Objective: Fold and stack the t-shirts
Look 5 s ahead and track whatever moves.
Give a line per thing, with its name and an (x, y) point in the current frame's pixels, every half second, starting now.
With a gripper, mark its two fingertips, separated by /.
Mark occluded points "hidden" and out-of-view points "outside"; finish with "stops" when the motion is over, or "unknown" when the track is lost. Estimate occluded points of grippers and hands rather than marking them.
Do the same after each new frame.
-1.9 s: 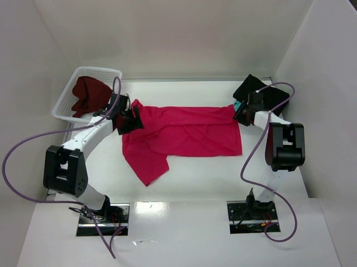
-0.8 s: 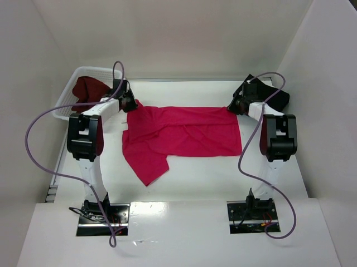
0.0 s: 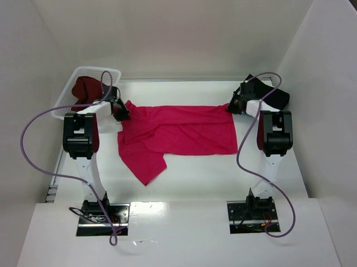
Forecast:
robot's left gripper: (129, 118)/(129, 118) (127, 118)/(127, 118) (127, 118)/(127, 118) (127, 118)/(127, 118) (126, 104)/(135, 101) (119, 113)/(132, 109) (133, 163)/(146, 157) (125, 170)/(139, 158) (127, 174)/(140, 163) (136, 170)/(137, 170) (132, 167)/(132, 167)
robot's right gripper: (226, 109)/(227, 110) (220, 107)/(221, 108) (220, 105)/(220, 105) (227, 105)/(227, 105) (226, 83)/(233, 86) (227, 107)/(243, 114) (226, 125)/(240, 135) (226, 130)/(239, 141) (226, 132)/(239, 143) (226, 139)/(238, 151) (225, 143)/(237, 155)

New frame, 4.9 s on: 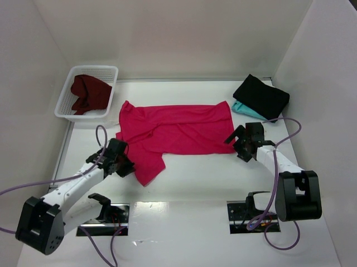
bright pink t-shirt: (168, 133) (168, 134) (171, 132) (172, 129) (172, 126) (172, 125) stops
robot's left gripper: (134, 169)/(134, 169) (131, 168)/(131, 168) (127, 155)/(127, 155) (123, 145)/(123, 145) (121, 132)/(121, 132) (126, 122)/(126, 122) (124, 118)/(124, 118) (128, 116)/(128, 116) (122, 111)/(133, 107) (123, 123)/(135, 118) (122, 133)/(132, 127)
robot's right gripper: (225, 142)/(237, 155) (227, 147)/(234, 154) (230, 150)/(230, 150) (231, 131)/(231, 131) (226, 123)/(226, 123) (225, 114)/(225, 114) (227, 116)/(227, 116) (228, 119)/(228, 119) (220, 106)/(232, 114) (169, 113)/(182, 117) (151, 125)/(163, 128)

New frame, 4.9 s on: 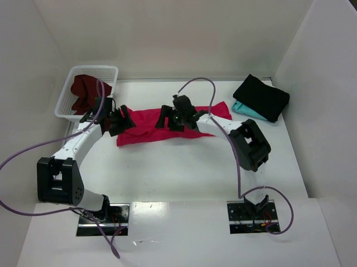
robot's left gripper: (123, 131)/(135, 126) (122, 135)/(132, 129) (120, 133)/(128, 127) (122, 131)/(127, 128) (124, 129)/(124, 129) (124, 115)/(124, 115) (118, 127)/(129, 121) (125, 131)/(132, 127) (130, 137)/(130, 137) (130, 141)/(130, 141) (130, 141)/(130, 141)
robot's right gripper: (156, 126)/(169, 129) (148, 122)/(160, 125) (143, 133)/(153, 135) (147, 133)/(150, 134) (149, 132)/(149, 132) (148, 118)/(148, 118) (148, 116)/(149, 116) (144, 120)/(154, 121) (144, 123)/(150, 123) (148, 120)/(148, 120) (154, 112)/(154, 112)

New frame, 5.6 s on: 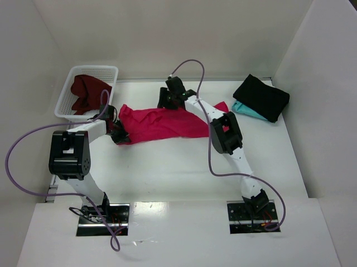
bright pink t-shirt: (174, 122) (174, 122) (174, 122) (175, 122) (175, 122) (175, 122) (175, 122) (175, 122) (172, 122) (167, 128) (167, 140)
robot's left gripper: (130, 141)/(130, 141) (130, 141)/(130, 141) (130, 141)/(130, 141) (130, 141)/(130, 141) (131, 140)/(131, 140) (128, 139)/(131, 137) (125, 112)/(137, 106) (139, 122)/(152, 114) (136, 128)/(149, 118) (134, 125)/(147, 116) (139, 120)/(153, 113)
robot's right gripper: (158, 107)/(166, 108) (149, 113)/(149, 113) (140, 126)/(140, 126) (139, 119)/(139, 119) (158, 97)/(159, 97) (166, 87)/(175, 88) (208, 89)/(225, 84) (204, 127)/(216, 116) (195, 126)/(205, 113) (183, 140)/(192, 125) (174, 163)/(183, 148)

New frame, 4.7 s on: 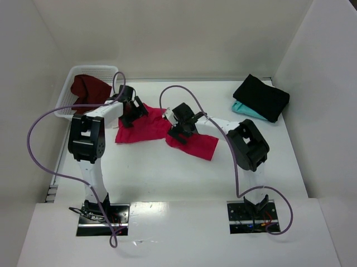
bright pink t-shirt: (166, 130) (168, 145) (175, 149) (176, 149) (177, 149) (177, 149) (179, 142) (179, 134) (179, 134) (178, 134) (173, 137)
robot's left gripper: (134, 125)/(147, 116) (140, 120)/(154, 113) (162, 115)/(177, 111) (155, 105)/(169, 101) (154, 113)/(170, 109) (156, 125)/(172, 121) (162, 109)/(177, 106) (159, 103)/(174, 100) (137, 61)/(158, 57) (127, 88)/(148, 85) (120, 92)/(142, 89)
robot's right gripper: (183, 141)/(191, 126) (174, 165)/(182, 150) (172, 178)/(182, 164) (174, 158)/(188, 146) (195, 129)/(214, 126) (196, 128)/(215, 125) (195, 129)/(214, 126) (191, 132)/(209, 129) (177, 158)/(193, 150) (175, 170)/(192, 164) (158, 181)/(175, 177)

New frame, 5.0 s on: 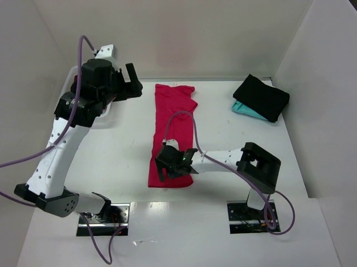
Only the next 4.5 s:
bright pink t-shirt: (173, 137) (172, 143) (172, 143) (172, 143) (172, 143) (173, 143) (175, 143) stops
robot's left gripper: (119, 89)/(141, 85) (122, 100)/(143, 98) (127, 117)/(146, 116) (135, 163)/(151, 158) (139, 170)/(154, 164) (143, 180)/(158, 175) (145, 189)/(159, 185) (148, 193)/(161, 188) (156, 193)/(162, 191) (161, 189)/(161, 189)
robot's right gripper: (161, 178)/(178, 174) (161, 184)/(180, 182) (174, 166)/(192, 169) (187, 185)/(203, 187) (185, 187)/(190, 187) (191, 187)/(191, 187) (195, 185)/(195, 185) stops

